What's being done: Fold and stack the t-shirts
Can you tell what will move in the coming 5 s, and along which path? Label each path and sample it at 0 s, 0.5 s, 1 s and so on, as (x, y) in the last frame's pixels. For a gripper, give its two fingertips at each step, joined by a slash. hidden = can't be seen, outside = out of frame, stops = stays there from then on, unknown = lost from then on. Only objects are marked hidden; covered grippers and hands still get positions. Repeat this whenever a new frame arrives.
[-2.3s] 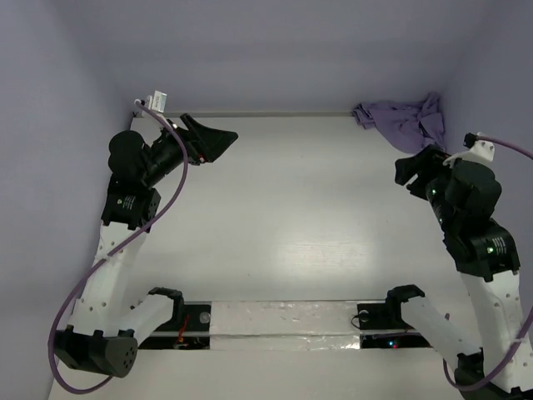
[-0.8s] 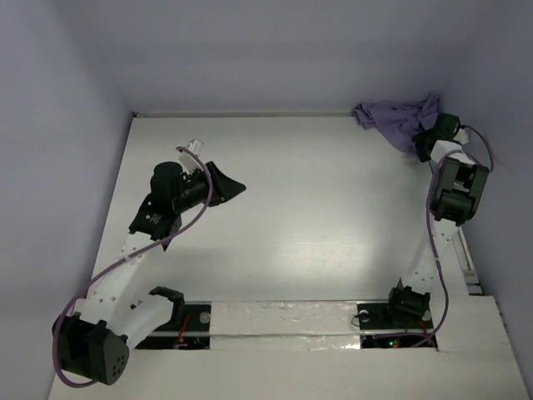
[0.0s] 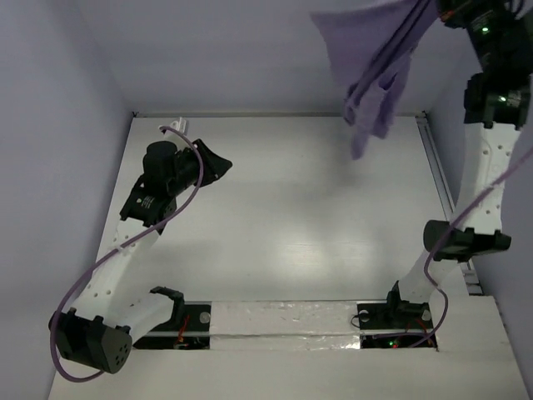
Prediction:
purple t-shirt: (372, 62) (308, 202) (300, 230) (301, 233) (302, 232) (287, 125) (268, 128) (273, 185) (283, 194) (283, 187) (281, 183)
robot's left gripper: (224, 165)/(230, 162) (205, 161)/(214, 157) (230, 213)/(240, 209) (218, 241)/(240, 232) (234, 221)/(237, 220) (209, 73)/(211, 72) (163, 132)/(165, 131) (173, 219)/(188, 203) (189, 212)/(202, 202) (195, 161)/(206, 151) (177, 216)/(186, 205)
robot's right gripper: outside (372, 80)/(372, 80) (366, 148)/(366, 148) (373, 154)/(373, 154) (367, 156)/(367, 156) (378, 50)/(378, 50) (369, 127)/(369, 127) (364, 185)/(367, 189) (385, 182)/(385, 182) (369, 206)/(369, 206) (353, 207)/(354, 208)

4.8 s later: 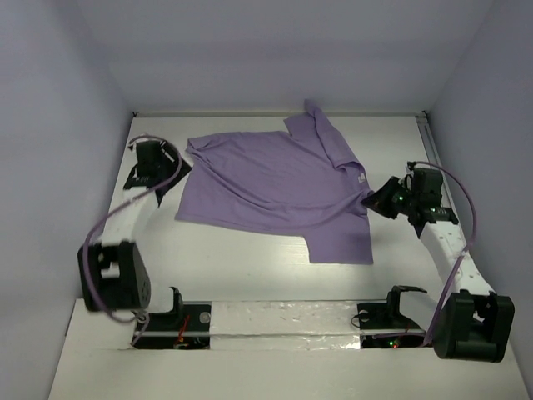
purple t-shirt: (281, 183) (281, 183) (281, 183) (278, 182) (273, 179) (273, 179) (273, 179) (273, 179) (273, 179) (286, 157) (311, 118)
robot's left gripper: (176, 179)/(189, 167) (180, 230)/(187, 219) (179, 220)/(182, 214) (166, 184)/(167, 182) (168, 187)/(169, 185) (173, 187)/(175, 185) (175, 187)/(176, 185) (176, 186)/(177, 185) (178, 188)/(179, 187) (178, 163)/(179, 162) (87, 39)/(89, 37)
robot's right gripper: (361, 202)/(362, 202) (351, 208)/(352, 208) (352, 212)/(353, 213) (358, 225)/(370, 235) (340, 262)/(350, 268) (340, 269)/(347, 273) (339, 264)/(349, 270) (337, 263)/(344, 267) (340, 263)/(340, 263) (360, 187)/(360, 187) outside

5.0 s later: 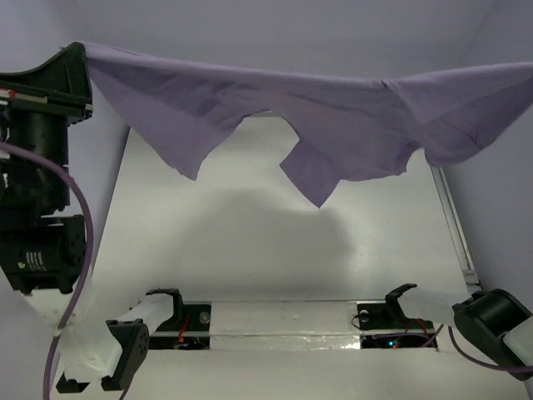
purple t-shirt: (312, 115) (300, 171) (295, 103) (287, 71) (275, 152) (276, 170) (275, 160) (274, 155) stops
robot's left gripper: (82, 38)/(84, 36) (145, 71)/(147, 70) (160, 54)/(162, 52) (133, 41)/(134, 39) (174, 198)/(176, 196) (177, 218)/(178, 217) (176, 185)/(177, 184) (182, 180)/(183, 179) (168, 170)/(178, 160) (172, 209)/(181, 199) (177, 198)/(182, 192)
robot's right gripper: outside outside (407, 26)/(407, 26) (450, 27)/(450, 27) (368, 227)/(368, 227) (363, 231)/(363, 231) (363, 160)/(363, 160) (351, 122)/(351, 122) (354, 135)/(355, 136) (365, 191)/(370, 196) (364, 181)/(369, 187)

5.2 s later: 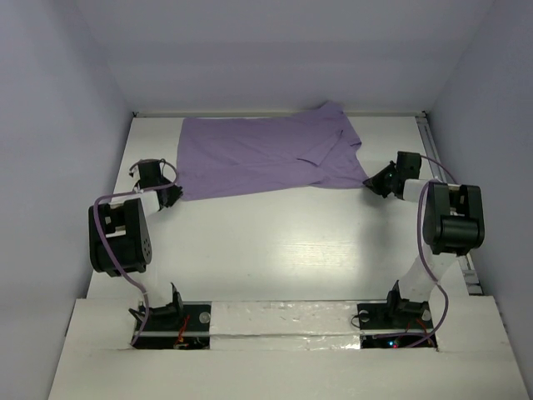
purple t-shirt: (273, 153) (277, 165) (281, 177) (284, 187) stops
robot's left gripper: (180, 195)/(181, 193) (173, 195)/(174, 193) (171, 217)/(172, 216) (172, 231)/(181, 221) (200, 199)/(207, 195) (223, 207)/(229, 204) (221, 215)/(227, 212) (221, 214)/(227, 211) (221, 214)/(227, 212) (220, 212)/(226, 210) (236, 214)/(241, 212)
robot's right gripper: (366, 183)/(367, 183) (376, 188)/(376, 188) (387, 223)/(387, 223) (391, 220)/(400, 229) (341, 210)/(341, 210) (327, 204)/(332, 206) (331, 205)/(335, 207) (330, 200)/(330, 200) (317, 172)/(317, 172) (295, 164)/(309, 165) (330, 204)/(330, 204)

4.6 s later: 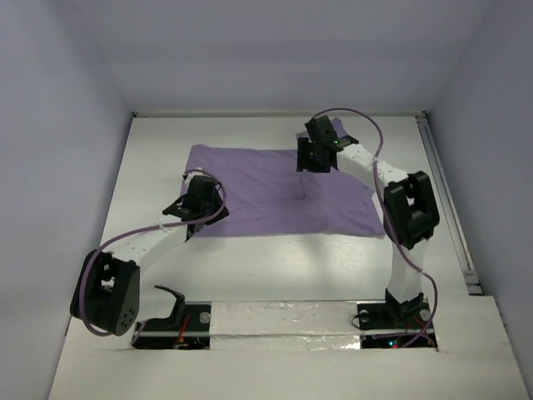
purple t-shirt: (283, 186) (283, 186) (283, 187) (283, 187) (282, 199) stops
robot's left gripper: (221, 213)/(227, 210) (237, 219)/(243, 217) (222, 227)/(230, 224) (242, 221)/(245, 219) (239, 243)/(243, 241) (200, 143)/(201, 142) (190, 160)/(201, 154) (184, 163)/(193, 159) (189, 162)/(194, 159) (192, 161)/(193, 161) (185, 148)/(186, 147)
robot's right gripper: (301, 169)/(314, 169) (331, 218)/(331, 218) (340, 221)/(345, 223) (309, 219)/(309, 219) (317, 246)/(317, 246) (313, 185)/(313, 185) (312, 200)/(312, 200) (313, 203)/(313, 203) (312, 204)/(312, 204) (311, 173)/(316, 174) (329, 125)/(339, 128)

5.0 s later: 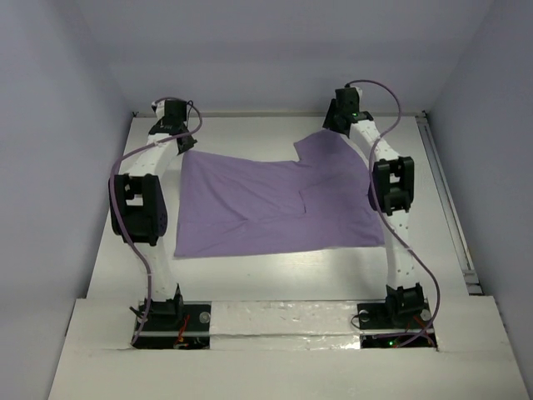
purple t-shirt: (281, 200) (281, 201) (281, 201) (281, 201) (282, 201) (282, 203) (280, 214) (280, 218) stops
robot's left gripper: (185, 148)/(186, 147) (187, 153)/(189, 152) (188, 152)/(189, 152) (188, 154)/(190, 153) (188, 154)/(190, 153) (185, 160)/(187, 159) (178, 174)/(180, 173) (179, 202)/(181, 201) (180, 214)/(181, 213) (177, 201)/(179, 200) (171, 209)/(188, 200)
robot's right gripper: (329, 125)/(339, 128) (332, 124)/(343, 128) (336, 125)/(342, 127) (330, 125)/(334, 127) (333, 127)/(333, 127) (352, 139)/(352, 139) (367, 179)/(367, 179) (371, 213)/(371, 213) (376, 228)/(376, 228) (381, 215)/(381, 215) (371, 210)/(371, 210)

